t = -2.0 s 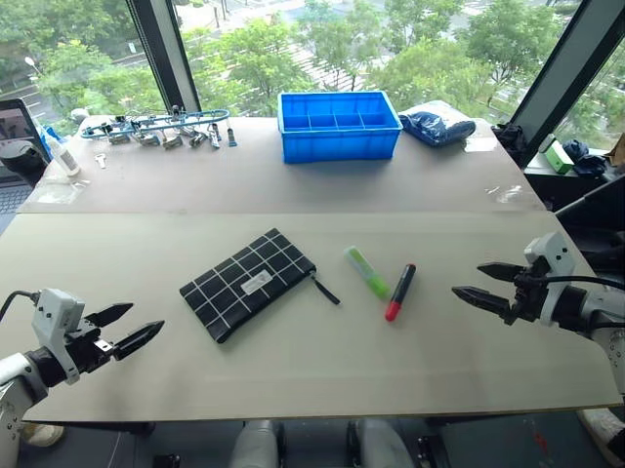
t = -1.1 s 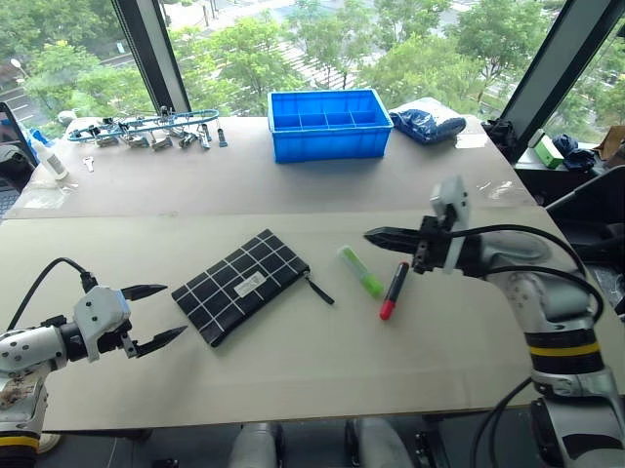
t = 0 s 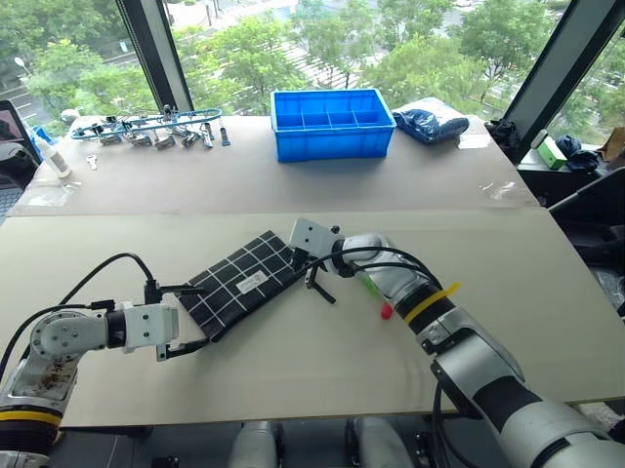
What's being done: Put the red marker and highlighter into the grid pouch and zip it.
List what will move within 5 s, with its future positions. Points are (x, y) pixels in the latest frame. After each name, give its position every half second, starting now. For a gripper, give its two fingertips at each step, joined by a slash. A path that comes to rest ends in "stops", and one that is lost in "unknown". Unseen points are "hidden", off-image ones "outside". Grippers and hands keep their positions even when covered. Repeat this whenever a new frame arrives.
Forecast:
black grid pouch: (245, 285) (245, 285) (245, 285) (253, 280) (254, 272) (260, 250) (257, 245) (264, 244) stops
left gripper: (206, 290)/(213, 339) (234, 295)/(236, 342) (233, 292)/(237, 340) (239, 292)/(243, 330) (241, 304)/(244, 309) (239, 264)/(242, 269) (241, 264)/(244, 269) (246, 261)/(249, 266) (246, 258)/(249, 263) stops
right gripper: (286, 283)/(292, 265) (288, 281)/(293, 265) (289, 281)/(294, 265) (294, 278)/(299, 264) (295, 275)/(300, 262) (294, 254)/(299, 244) (353, 243)/(368, 232) (313, 259)/(330, 247) (303, 252)/(314, 243) (292, 249)/(296, 246) (261, 260)/(265, 257)

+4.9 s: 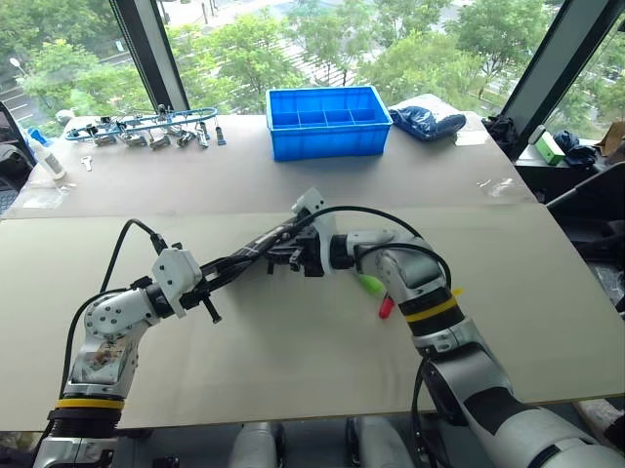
black grid pouch: (264, 244) (276, 249) (275, 245) (273, 244) (276, 245) stops
black marker with red cap: (397, 292) (397, 292) (397, 292) (397, 292) (397, 292) (397, 292) (397, 292) (406, 295) (412, 293) (397, 245) (348, 226)
right gripper: (264, 254)/(268, 252) (250, 284)/(254, 280) (287, 261)/(291, 254) (343, 248)/(348, 243) (384, 262)/(395, 261) (382, 272)/(407, 271) (382, 276)/(413, 274) (386, 278)/(415, 276) (402, 281)/(414, 279) (381, 243)/(391, 235) (330, 226)/(331, 215)

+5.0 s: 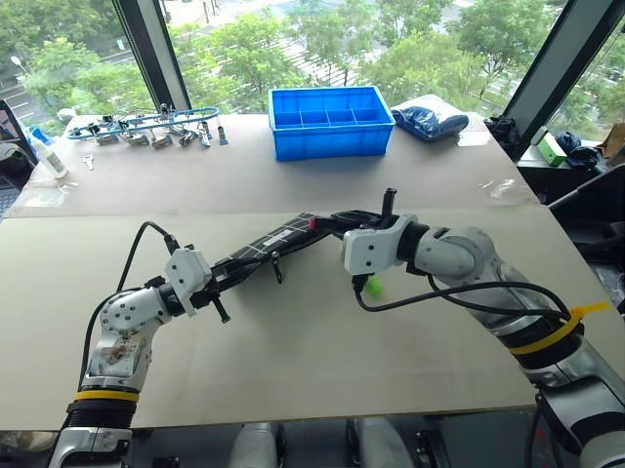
black grid pouch: (279, 242) (283, 243) (285, 243) (288, 247) stops
black marker with red cap: (348, 226) (340, 238) (335, 241) hidden hidden hidden hidden hidden hidden hidden hidden
green highlighter: (364, 271) (364, 271) (364, 271) (364, 271) (364, 271) (364, 271) (364, 271) (364, 271) (364, 271) (378, 261) (370, 239)
right gripper: (330, 226)/(331, 215) (322, 239)/(323, 229) (313, 245)/(315, 236) (303, 252)/(305, 243) (293, 259)/(294, 250) (308, 250)/(311, 229) (336, 230)/(342, 194) (351, 250)/(369, 223) (353, 273)/(374, 257) (369, 266)/(382, 253) (367, 245)/(372, 231)

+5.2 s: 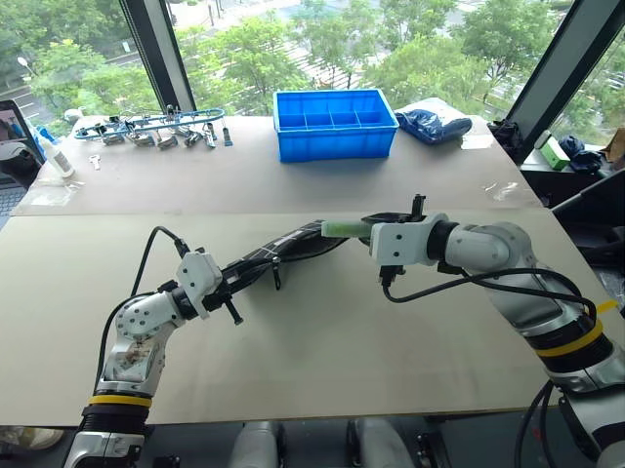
black grid pouch: (290, 248) (290, 248) (292, 247) (293, 247) (294, 246) (295, 246) (296, 246) (302, 249) (311, 254) (311, 254) (315, 263)
green highlighter: (357, 230) (340, 243) (324, 241) (313, 243) hidden hidden hidden hidden hidden hidden hidden
left gripper: (270, 258)/(272, 263) (270, 258)/(272, 263) (272, 258)/(275, 263) (274, 259)/(277, 264) (273, 258)/(276, 263) (276, 257)/(279, 262) (277, 258)/(279, 262) (279, 259)/(282, 264) (281, 260)/(284, 265) (281, 263)/(284, 268) (284, 273)/(285, 277)
right gripper: (358, 236)/(361, 219) (341, 248)/(343, 232) (320, 248)/(321, 229) (303, 253)/(303, 230) (344, 282)/(353, 252) (275, 289)/(292, 276) (264, 284)/(276, 273) (303, 271)/(308, 267) (360, 260)/(369, 253) (395, 270)/(409, 254) (413, 287)/(428, 265)

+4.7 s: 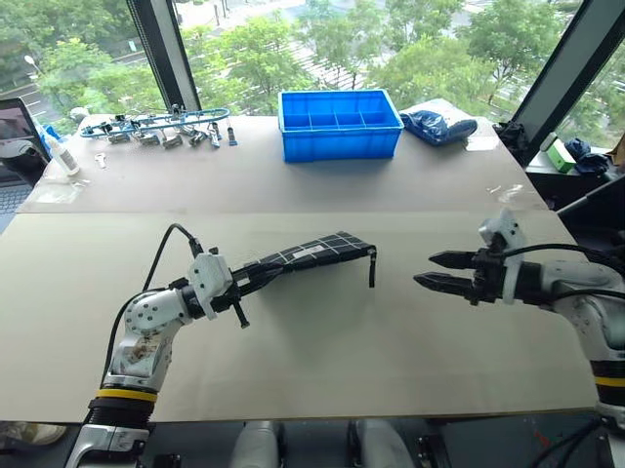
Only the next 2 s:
black grid pouch: (311, 254) (318, 269) (315, 279) stops
left gripper: (281, 264)/(284, 269) (285, 278)/(286, 283) (281, 263)/(285, 294) (217, 253)/(235, 279) (158, 259)/(186, 267)
right gripper: (413, 278)/(428, 258) (414, 293)/(428, 270) (406, 302)/(419, 277) (411, 294)/(426, 271) (421, 286)/(438, 267)

